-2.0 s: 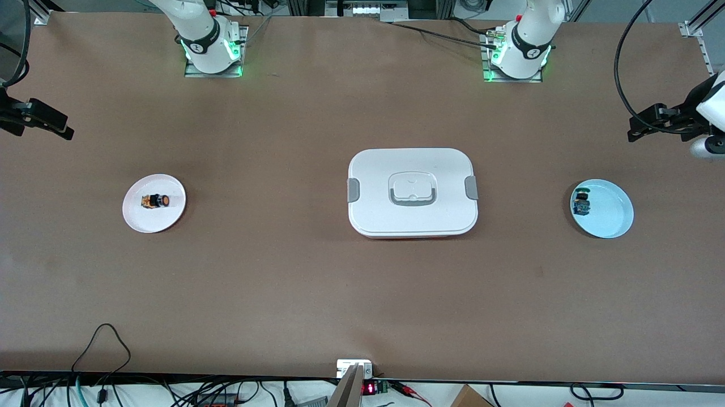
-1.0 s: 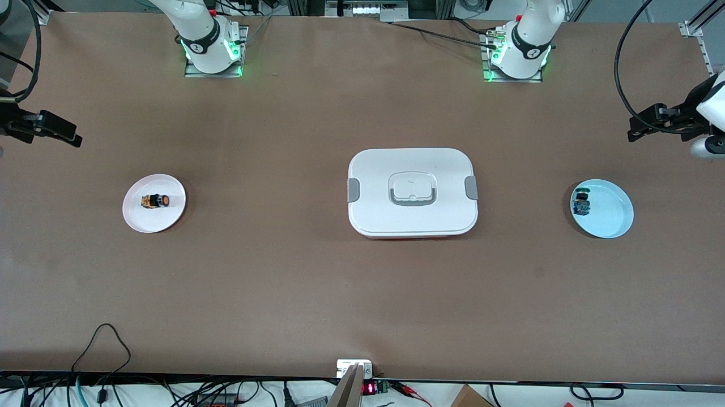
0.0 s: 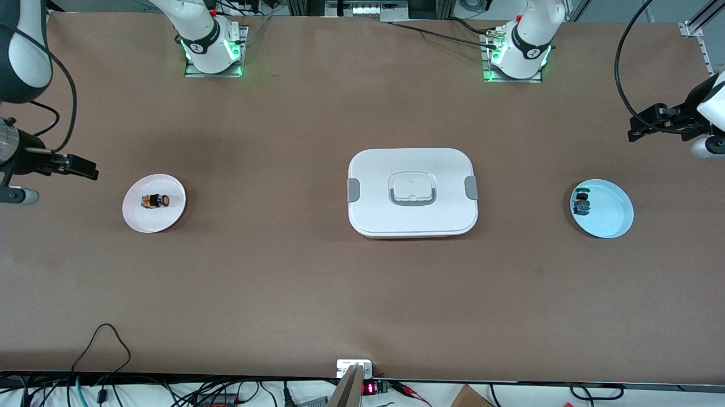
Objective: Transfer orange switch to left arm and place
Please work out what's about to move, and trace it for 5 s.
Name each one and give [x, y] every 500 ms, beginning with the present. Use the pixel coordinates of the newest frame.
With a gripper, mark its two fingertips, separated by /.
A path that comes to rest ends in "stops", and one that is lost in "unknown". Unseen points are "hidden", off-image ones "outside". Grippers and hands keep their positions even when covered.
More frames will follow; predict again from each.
orange and black switch: [155, 201] [155, 201] [155, 201] [155, 201] [155, 201] [155, 201] [155, 201] [155, 201] [155, 201] [149, 205] [135, 208]
robot's right gripper: [52, 172]/[94, 176] [71, 193]/[110, 197] [98, 202]/[133, 205] [117, 207]/[149, 208] [132, 203]/[162, 204] [132, 202]/[162, 200] [136, 201]/[165, 199] [139, 201]/[168, 199] [142, 202]/[168, 200] [140, 207]/[162, 205] [125, 211]/[150, 208]

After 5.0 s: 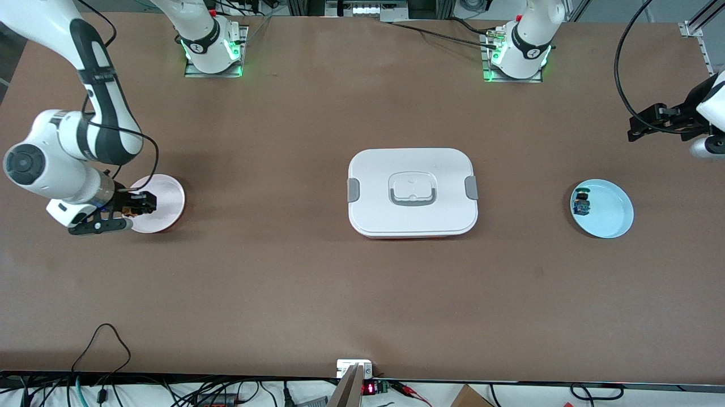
orange and black switch: [136, 208] [125, 210] [142, 200] [214, 185] [276, 162] [326, 151] [374, 141] [412, 133] [422, 131] [432, 129] [438, 127]
robot's left gripper: [631, 137]/[680, 137] [631, 137]/[680, 137] [631, 137]/[680, 137] [631, 137]/[680, 137] [630, 137]/[678, 137] [639, 127]/[690, 127] [602, 106]/[627, 112] [535, 111]/[539, 114] [484, 107]/[485, 114] [469, 115]/[468, 121] [449, 120]/[450, 124]
robot's right gripper: [127, 210]/[152, 207] [114, 219]/[143, 213] [132, 205]/[162, 196] [205, 197]/[234, 180] [277, 179]/[296, 149] [331, 161]/[340, 124] [380, 154]/[384, 116] [427, 153]/[431, 115] [431, 153]/[436, 112] [442, 151]/[446, 112] [446, 149]/[450, 109]

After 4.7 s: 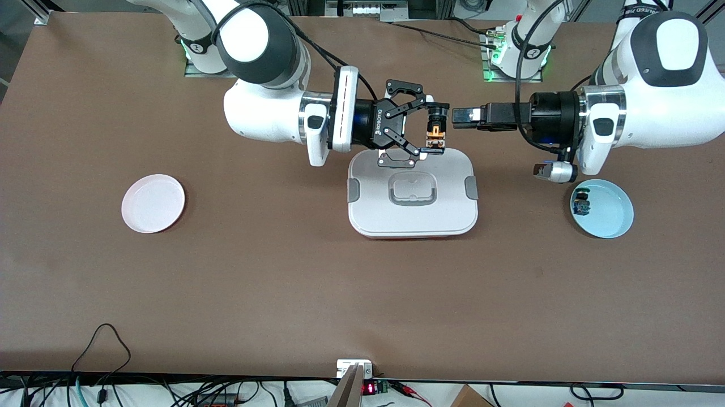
orange and black switch: [436, 128] [439, 126] [442, 123] [465, 119] [529, 136] [597, 160] [614, 186] [614, 200] stops
robot's left gripper: [455, 116]/[455, 122] [444, 124]/[446, 127] [440, 127]/[441, 130] [457, 122]/[459, 125] [546, 138]/[556, 139] [599, 162]/[614, 162] [606, 189]/[621, 190] [609, 204]/[624, 205] [607, 209]/[634, 212] [631, 216]/[670, 219] [648, 194]/[695, 196]
robot's right gripper: [445, 150]/[449, 110] [450, 146]/[453, 106] [449, 146]/[453, 107] [444, 152]/[449, 100] [411, 177]/[420, 123] [358, 188]/[363, 137] [287, 194]/[287, 144] [253, 195]/[259, 154] [227, 183]/[243, 160] [180, 164]/[210, 152] [97, 153]/[136, 148]

